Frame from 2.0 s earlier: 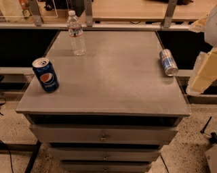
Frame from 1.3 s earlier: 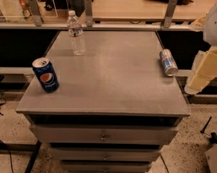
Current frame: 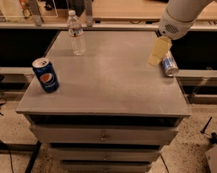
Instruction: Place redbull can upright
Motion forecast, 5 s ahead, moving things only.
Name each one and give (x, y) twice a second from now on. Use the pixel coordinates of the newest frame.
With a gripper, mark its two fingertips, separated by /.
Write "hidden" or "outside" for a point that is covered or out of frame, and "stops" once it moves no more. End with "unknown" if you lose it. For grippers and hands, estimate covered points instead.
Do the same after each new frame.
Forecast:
robot gripper with yellow fingers: (151, 66)/(164, 35) (146, 60)/(168, 33) (146, 57)/(173, 32) (145, 56)/(180, 35) (145, 54)/(187, 38) (145, 53)/(191, 42) (145, 54)/(191, 50) (146, 56)/(191, 54) (146, 57)/(190, 57) (151, 58)/(184, 59) (155, 59)/(177, 59)

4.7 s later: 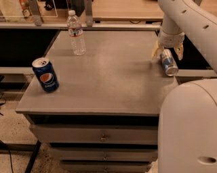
blue and silver Red Bull can: (169, 63) (167, 62) (165, 60) (163, 58) (161, 56) (164, 54) (167, 53) (169, 51) (169, 48) (170, 48) (170, 49)
robot gripper with yellow fingers: (153, 59)/(180, 59) (157, 59)/(175, 59) (156, 58)/(171, 56) (153, 55)/(167, 52) (150, 52)/(164, 48) (153, 51)/(164, 46) (155, 49)/(164, 44) (158, 47)/(165, 41) (160, 44)/(166, 39) stops

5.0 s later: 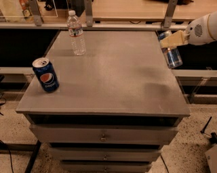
blue and silver Red Bull can: (170, 49) (168, 49) (166, 49) (165, 49) (163, 49) (163, 48) (163, 45) (161, 46) (163, 48) (164, 54) (166, 60)
robot gripper with yellow fingers: (161, 45)/(167, 39) (159, 45)/(165, 39) (158, 45)/(163, 39) (158, 44)/(164, 39) (157, 44)/(162, 39) (157, 44)/(162, 38) (159, 41)/(164, 35) (158, 42)/(162, 36) (160, 45)/(164, 39) (162, 52)/(165, 44) (164, 59)/(167, 50)

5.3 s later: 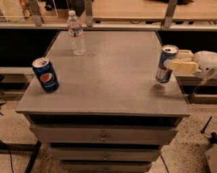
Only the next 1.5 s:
blue and silver Red Bull can: (167, 64) (167, 69) stops
robot gripper with yellow fingers: (165, 64)/(168, 54) (165, 69)/(168, 60) (166, 71)/(169, 62) (166, 71)/(169, 62)

